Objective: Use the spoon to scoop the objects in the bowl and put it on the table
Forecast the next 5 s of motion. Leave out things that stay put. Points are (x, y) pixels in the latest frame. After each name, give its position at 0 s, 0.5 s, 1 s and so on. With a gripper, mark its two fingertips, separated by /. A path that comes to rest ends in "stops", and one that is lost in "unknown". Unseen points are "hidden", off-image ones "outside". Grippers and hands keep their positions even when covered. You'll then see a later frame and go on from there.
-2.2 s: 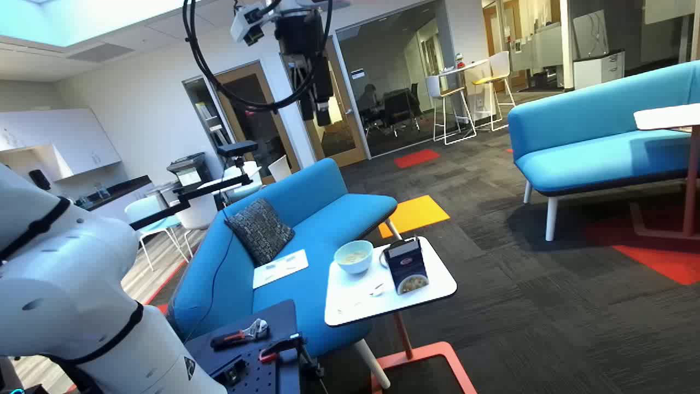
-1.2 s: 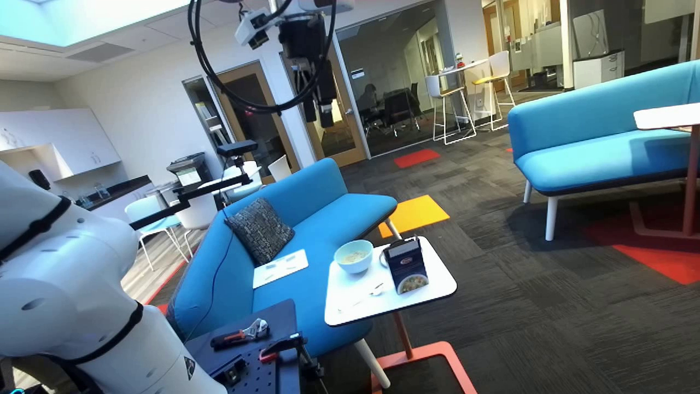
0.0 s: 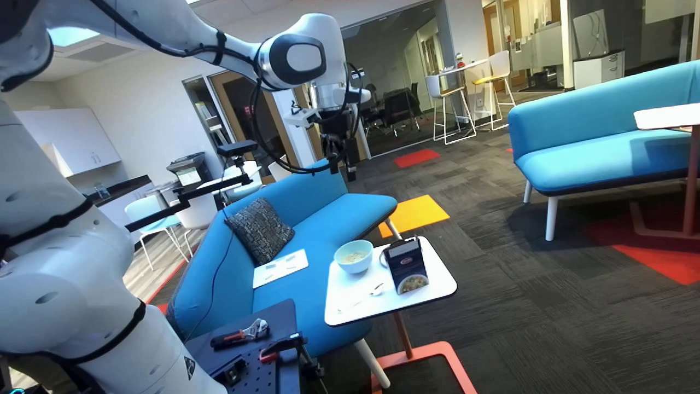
gripper: (352, 179)/(336, 172) (347, 226)/(332, 215) (348, 262)/(335, 246) (346, 273)/(334, 256) (341, 282)/(331, 265) (344, 295)/(335, 278) (355, 304)/(345, 287) (359, 305)/(350, 289) (361, 308)/(353, 293) (360, 304)/(358, 298) (362, 301)/(361, 299)

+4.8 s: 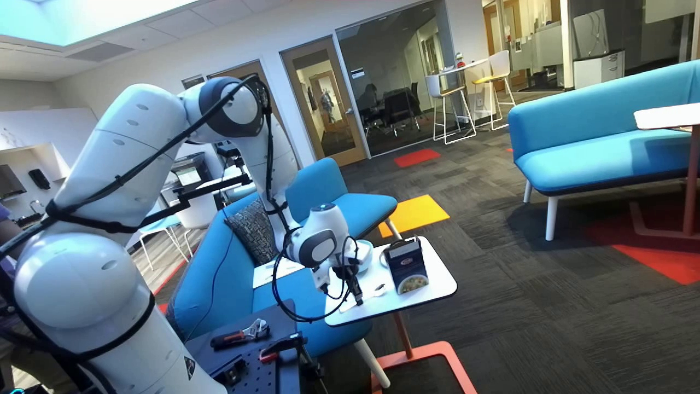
white plastic spoon: (364, 300) (356, 285) (347, 271) (341, 257) (342, 246) (344, 235) (349, 243) (348, 245) (344, 247) (349, 249) (356, 251)
gripper: (361, 301)/(360, 300) (354, 297)/(352, 295) (341, 274)/(338, 274) (338, 263)/(336, 263) (343, 251)/(341, 252) (348, 237)/(345, 238) (351, 244)/(349, 245) (350, 245)/(347, 246) (344, 249)/(341, 250) (351, 248)/(349, 249) (360, 254)/(357, 255)

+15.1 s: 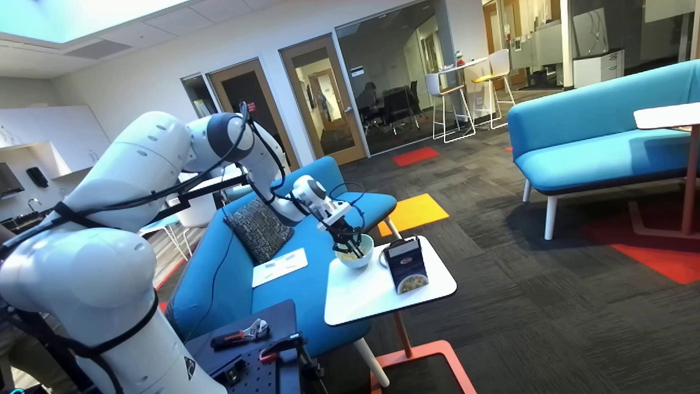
white plastic spoon: (358, 253) (358, 253) (356, 252) (354, 251) (351, 252) (348, 256) (342, 265) (336, 273) (338, 278) (342, 281) (347, 284)
gripper: (362, 254)/(360, 256) (361, 254)/(359, 256) (360, 252)/(358, 254) (356, 250)/(354, 251) (351, 249)/(349, 251) (348, 255)/(346, 256) (344, 265)/(341, 265) (338, 273)/(336, 273) (340, 277)/(338, 278) (347, 280)/(344, 280) (350, 282)/(347, 283)

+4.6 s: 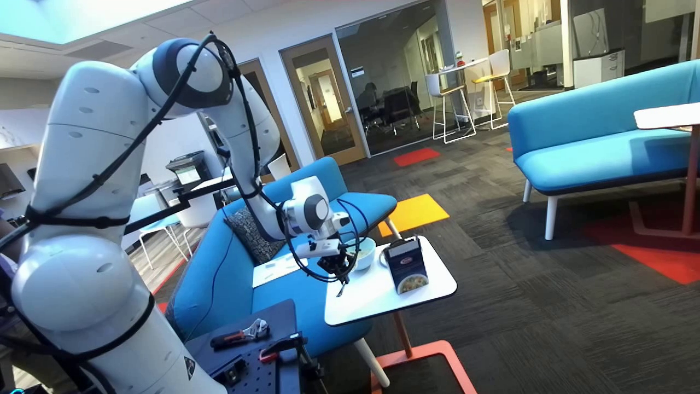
white plastic spoon: (343, 281) (348, 284) (350, 288) (353, 291) (355, 293) stops
gripper: (347, 280)/(345, 280) (350, 283)/(348, 283) (353, 286)/(351, 286) (357, 289)/(354, 290) (358, 292)/(355, 292) (359, 293)/(357, 294) (360, 294)/(357, 294) (362, 294)/(355, 295) (368, 290)/(348, 293) (364, 278)/(340, 283) (351, 266)/(327, 272)

